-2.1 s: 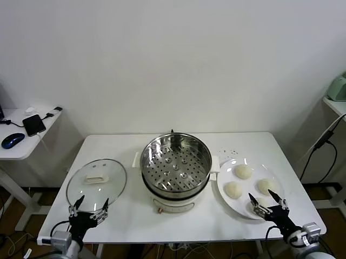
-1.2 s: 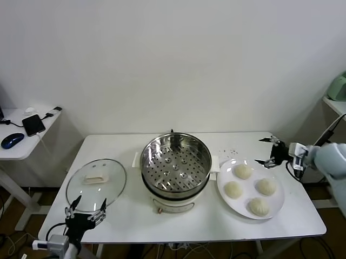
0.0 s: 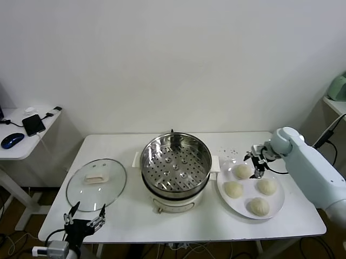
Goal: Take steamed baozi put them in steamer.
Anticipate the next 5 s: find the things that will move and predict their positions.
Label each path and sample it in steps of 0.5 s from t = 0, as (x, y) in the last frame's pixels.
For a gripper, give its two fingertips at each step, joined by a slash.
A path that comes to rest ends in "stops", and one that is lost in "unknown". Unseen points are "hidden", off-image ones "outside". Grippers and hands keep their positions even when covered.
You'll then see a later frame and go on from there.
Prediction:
white steamed baozi: (243, 172) (243, 172) (242, 171) (236, 159) (220, 131) (181, 127) (173, 138) (171, 146) (172, 150) stops
robot's left gripper: (78, 202)/(103, 204) (78, 201)/(103, 203) (79, 202)/(104, 203) (81, 201)/(106, 202) (78, 197)/(104, 199) (73, 198)/(100, 199) (72, 197)/(98, 197) (74, 197)/(100, 196) (74, 197)/(100, 196) (77, 195)/(103, 194) (77, 195)/(103, 194)
robot's right gripper: (244, 161)/(249, 179) (244, 164)/(249, 181) (244, 166)/(247, 179) (239, 150)/(242, 163) (201, 119)/(208, 132) (173, 129)/(186, 137) (168, 140)/(182, 144) (166, 147)/(180, 151) (169, 141)/(187, 149) (198, 122)/(207, 139) (226, 147)/(233, 166)

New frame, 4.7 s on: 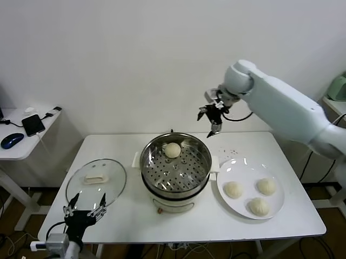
white steamed baozi: (233, 189) (233, 189) (233, 189) (233, 189) (233, 189) (234, 187) (221, 163) (201, 145) (182, 154) (163, 163) (156, 167)
robot's left gripper: (77, 194)/(103, 193) (77, 195)/(103, 195) (77, 196)/(103, 195) (78, 196)/(104, 196) (79, 196)/(105, 196) (79, 196)/(105, 196) (79, 191)/(105, 191) (77, 187)/(103, 187) (76, 184)/(102, 184) stops
robot's right gripper: (214, 128)/(221, 146) (229, 160)/(236, 179) (232, 178)/(238, 197) (234, 181)/(239, 200) (233, 182)/(237, 200) (236, 180)/(239, 193) (229, 152)/(232, 165) (191, 141)/(194, 154) (164, 152)/(166, 164) (157, 159)/(159, 174) (168, 144)/(172, 162)

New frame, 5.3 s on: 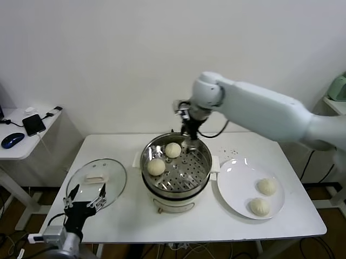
white steamed baozi: (259, 207) (259, 207) (259, 207) (259, 207) (259, 207) (259, 204) (254, 190) (226, 153) (192, 150) (187, 171) (179, 182)
robot's left gripper: (77, 185)/(103, 184) (82, 189)/(107, 189) (80, 194)/(106, 193) (81, 194)/(106, 193) (82, 194)/(107, 193) (82, 195)/(107, 194) (85, 193)/(110, 193) (81, 189)/(107, 188) (78, 187)/(104, 187) stops
robot's right gripper: (201, 137)/(206, 156) (239, 165)/(248, 185) (246, 185)/(255, 205) (254, 192)/(263, 212) (256, 196)/(265, 215) (258, 199)/(265, 213) (256, 182)/(260, 192) (216, 138)/(222, 147) (190, 153)/(201, 158) (182, 173)/(193, 173) (174, 185)/(185, 185)

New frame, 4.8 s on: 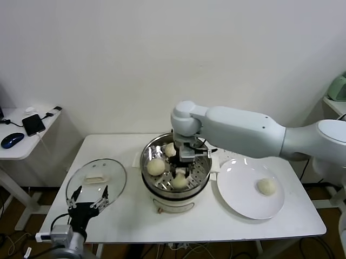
white steamed baozi: (267, 186) (267, 186) (267, 186) (267, 186) (267, 186) (267, 186) (267, 186) (267, 186) (265, 186) (265, 181) (250, 164)
robot's left gripper: (79, 186)/(105, 186) (78, 187)/(104, 186) (79, 186)/(105, 186) (81, 187)/(106, 187) (83, 187)/(108, 187) (84, 190)/(109, 190) (84, 193)/(108, 193) (84, 195)/(108, 195) (85, 195)/(109, 195) (87, 195)/(111, 194) (91, 190)/(114, 190)
robot's right gripper: (175, 182)/(187, 182) (170, 184)/(187, 185) (173, 161)/(191, 176) (207, 140)/(212, 160) (231, 137)/(232, 155) (247, 151)/(249, 168) (258, 166)/(264, 183) (262, 175)/(270, 192) (264, 179)/(272, 196) (265, 181)/(270, 193) (250, 158)/(253, 168)

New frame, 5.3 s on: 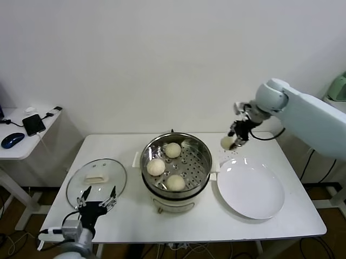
white steamed baozi: (228, 143) (198, 141) (194, 152) (194, 157) (194, 160) stops
robot's left gripper: (89, 187)/(113, 187) (88, 184)/(113, 184) (87, 184)/(111, 184) (88, 185)/(112, 185) (88, 186)/(112, 186) (83, 182)/(109, 181) (80, 179)/(106, 177) (75, 174)/(101, 173) (67, 167)/(94, 169) (71, 164)/(85, 177) (82, 166)/(89, 180)
robot's right gripper: (226, 140)/(228, 150) (199, 140)/(201, 150) (197, 150)/(198, 161) (196, 152)/(197, 168) (194, 140)/(194, 158) (192, 90)/(178, 106) (245, 96)/(223, 100) (266, 122)/(243, 123) (270, 137)/(247, 137) (270, 145)/(248, 144) (273, 147)/(250, 147)

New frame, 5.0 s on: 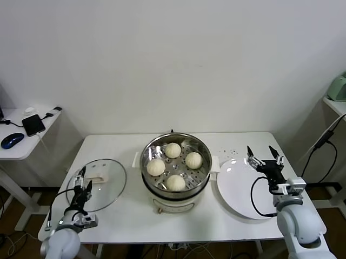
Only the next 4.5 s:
glass lid with white handle: (96, 185) (96, 185) (96, 185) (96, 185) (95, 185) (89, 184) (87, 173) (113, 159) (161, 149) (174, 154)
robot's left gripper: (82, 166)/(89, 180) (85, 166)/(90, 179) (85, 163)/(89, 176) (84, 159)/(89, 171) (88, 163)/(90, 169) (84, 168)/(84, 170) (68, 156)/(69, 157) (89, 141)/(90, 143) (142, 127)/(143, 129) (161, 131)/(162, 133)
robot's right gripper: (273, 147)/(250, 147) (275, 149)/(252, 148) (277, 151)/(254, 150) (277, 152)/(254, 152) (276, 152)/(254, 151) (275, 150)/(252, 150) (276, 152)/(253, 151) (277, 155)/(255, 154) (279, 158)/(257, 157) (279, 159)/(257, 157)

